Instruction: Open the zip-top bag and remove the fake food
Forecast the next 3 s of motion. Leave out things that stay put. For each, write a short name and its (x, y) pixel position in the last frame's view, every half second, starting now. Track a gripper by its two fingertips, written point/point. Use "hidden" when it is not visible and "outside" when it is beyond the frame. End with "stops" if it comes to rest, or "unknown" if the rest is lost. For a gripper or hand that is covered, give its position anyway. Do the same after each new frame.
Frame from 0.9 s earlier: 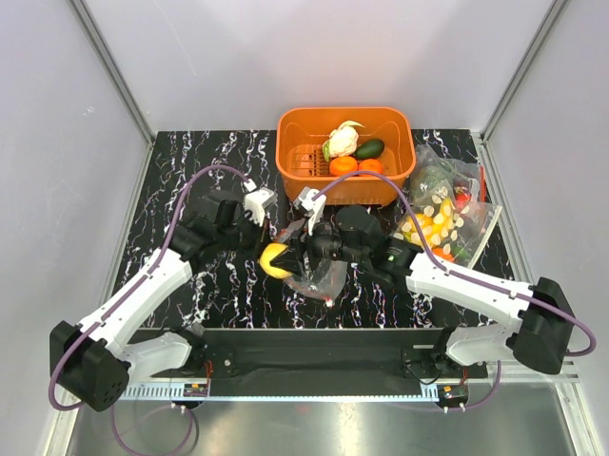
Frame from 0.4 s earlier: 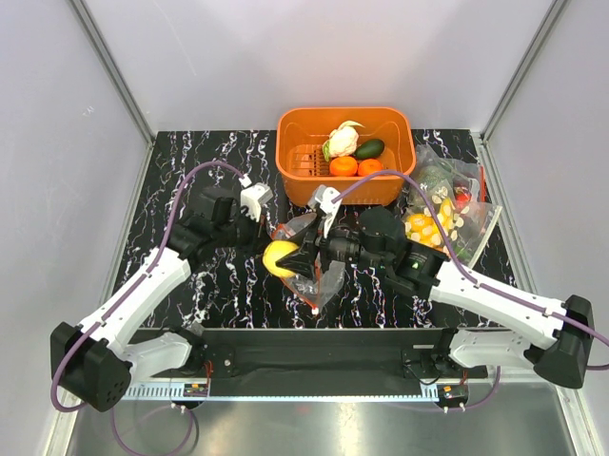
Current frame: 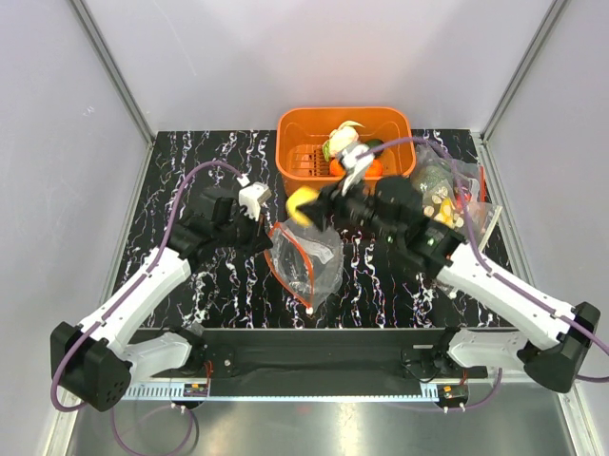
clear zip-top bag with orange zipper: (304, 262) (304, 259) (304, 258) (302, 258) (294, 255) (272, 252) (279, 254)
yellow fake lemon: (304, 205) (362, 157) (372, 158) (371, 175) (370, 181) stops
robot's left gripper: (272, 244)/(272, 244) (271, 243)/(271, 243) (270, 243)/(270, 243) (268, 242)/(268, 242) (238, 239)/(268, 247) (193, 234)/(230, 233) (167, 218)/(207, 212)
robot's right gripper: (299, 206)/(316, 193) (360, 142)/(378, 140) (363, 150)/(386, 150) (368, 151)/(397, 150) (386, 180)/(418, 180) (394, 193)/(427, 194) (398, 200)/(431, 202)

